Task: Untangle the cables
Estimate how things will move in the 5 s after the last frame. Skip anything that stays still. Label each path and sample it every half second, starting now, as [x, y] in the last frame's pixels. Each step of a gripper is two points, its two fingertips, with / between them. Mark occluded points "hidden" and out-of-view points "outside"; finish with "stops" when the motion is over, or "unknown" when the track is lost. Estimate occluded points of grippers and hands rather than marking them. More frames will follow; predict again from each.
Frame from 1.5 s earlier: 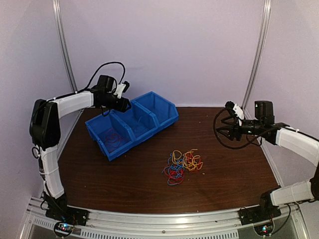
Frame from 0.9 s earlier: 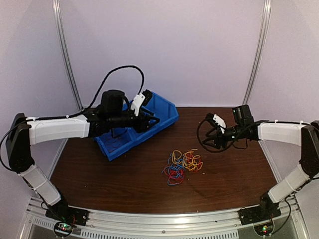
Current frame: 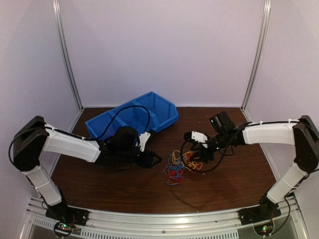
red cable: [174, 174] [174, 174] [174, 174] [172, 165] [166, 128] [147, 90] [147, 119] [145, 152] [145, 168] [145, 176] [147, 174]
blue cable: [174, 171] [174, 171] [174, 171] [173, 168] [173, 164] [171, 160] [172, 163] [172, 165] stops
left gripper: [160, 158]/[161, 160] [163, 159]/[164, 161] [166, 161]/[166, 163] [169, 145]/[168, 147] [160, 92]/[160, 94] [138, 55]/[137, 57] [135, 83]/[135, 85] [139, 123]/[138, 125] [137, 148]/[136, 150] [136, 168]/[136, 171] [145, 171]/[149, 178]
right gripper: [191, 150]/[190, 159] [185, 160]/[185, 167] [179, 169]/[180, 175] [175, 174]/[176, 179] [175, 168]/[175, 171] [173, 159]/[174, 163] [175, 162]/[176, 166] [181, 159]/[182, 165] [181, 158]/[181, 163] [176, 166]/[178, 170] [175, 165]/[176, 169]

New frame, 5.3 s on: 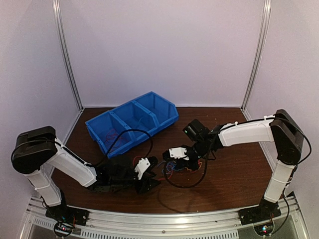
red cable: [148, 174] [144, 167] [127, 128] [140, 132] [143, 126] [129, 112] [118, 96] [102, 101] [108, 122] [108, 131] [111, 136]
red cable: [193, 163] [192, 162] [201, 156] stops
blue cable: [173, 166] [174, 164] [183, 154] stops
yellow cable: [188, 161] [187, 162] [198, 155] stops
left gripper: [157, 175]/[161, 183] [156, 167]/[156, 169] [124, 86]/[123, 89] [136, 89]/[136, 91] [142, 85]/[142, 87] [136, 57]/[136, 60] [119, 37]/[119, 40] [108, 44]/[107, 47] [108, 70]/[107, 72] [106, 91]/[106, 94] [109, 110]/[110, 113]
right gripper: [176, 163]/[176, 167] [179, 159]/[179, 163] [191, 147]/[190, 152] [192, 135]/[191, 144] [204, 134]/[202, 145] [210, 135]/[206, 146] stops

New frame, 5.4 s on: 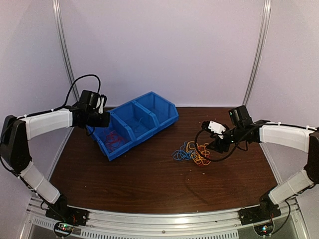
left gripper: [109, 113]/[110, 116] [110, 109]/[113, 114] [133, 108]/[138, 113] [162, 138]/[165, 141] [169, 146]/[171, 148] [168, 143]/[169, 146] [174, 146]/[175, 148] [183, 144]/[184, 146] [193, 140]/[194, 142] [194, 148]/[195, 151] [196, 149]/[197, 151]
right gripper: [210, 136]/[206, 147] [210, 136]/[206, 147] [220, 128]/[215, 136] [215, 133]/[212, 140] [202, 138]/[200, 145] [201, 141]/[200, 146] [196, 141]/[195, 145] [201, 138]/[199, 144] [210, 135]/[206, 143] [209, 136]/[205, 146] [208, 137]/[203, 147]

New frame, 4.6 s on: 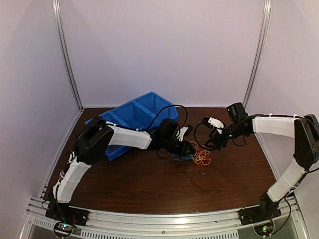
red cable: [202, 155] [202, 155] [201, 156] [200, 156] [193, 143] [173, 114] [152, 93] [133, 82] [85, 75] [58, 79] [94, 85]
blue cable: [183, 155] [183, 155] [181, 155] [180, 155] [180, 155] [179, 154] [179, 154] [178, 152] [176, 150] [177, 148] [178, 147]
yellow cable: [199, 154] [200, 155] [199, 155] [198, 156] [197, 157] [195, 156] [193, 155] [190, 153] [188, 151] [190, 150] [194, 148]
left gripper: [194, 149]/[195, 152] [196, 149]/[197, 151] [193, 149]/[193, 151] [192, 139]/[192, 141] [182, 118]/[182, 120] [155, 82]/[155, 84] [123, 50]/[122, 52] [88, 27]/[87, 29] [53, 8]/[53, 9] [51, 8]/[51, 10] [79, 23]/[79, 26]
right gripper: [209, 136]/[204, 146] [208, 137]/[203, 147] [203, 141]/[199, 150] [190, 145]/[189, 150] [185, 147]/[184, 150] [185, 149]/[184, 151] [184, 151]/[184, 153] [184, 151]/[184, 153] [184, 152]/[184, 154] [185, 147]/[185, 149] [194, 129]/[192, 133]

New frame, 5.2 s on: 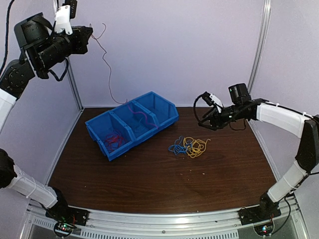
red cable: [115, 85] [113, 82] [101, 82] [89, 81] [95, 73] [107, 82] [103, 76] [99, 74] [98, 79] [105, 100] [103, 122]
left gripper: [93, 29]/[92, 32] [96, 25]/[95, 28] [89, 25]/[89, 28] [82, 25]/[82, 28] [87, 13]/[87, 16] [94, 24]/[93, 26] [90, 18]/[89, 21] [87, 16]/[86, 18] [86, 20]/[86, 23] [94, 52]/[93, 55] [99, 88]/[98, 91]
right gripper: [202, 118]/[198, 124] [215, 127]/[208, 135] [215, 127]/[208, 135] [214, 126]/[207, 135] [214, 126]/[207, 135] [214, 127]/[207, 135] [213, 128]/[207, 136] [213, 128]/[207, 137] [213, 129]/[207, 137] [213, 129]/[206, 138] [211, 133]/[205, 141]

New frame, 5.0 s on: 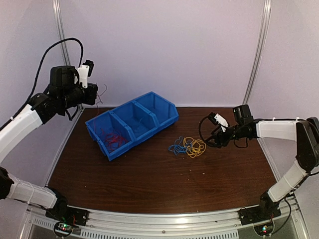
red cable: [114, 140] [114, 140] [114, 140] [114, 140] [114, 140] [114, 140] [114, 140] [112, 140] [108, 140] stops
red cable: [103, 121] [109, 134] [113, 137] [115, 139] [115, 139] [115, 139] [115, 139] [113, 139] [108, 139] stops
left gripper: [98, 87]/[97, 90] [109, 110]/[109, 113] [112, 117]/[113, 121] [122, 113]/[126, 119] [147, 115]/[151, 121] [149, 126]/[151, 131] [150, 129]/[151, 133] [146, 131]/[147, 135] [138, 138]/[141, 140] [137, 141]/[144, 139] [133, 123]/[140, 129]
right gripper: [211, 133]/[205, 141] [211, 133]/[205, 141] [211, 133]/[205, 142] [211, 133]/[205, 142] [211, 133]/[205, 142] [211, 134]/[205, 142] [211, 135]/[205, 143] [210, 136]/[205, 144] [207, 136]/[202, 144] [193, 136]/[190, 146] [185, 144]/[183, 150]

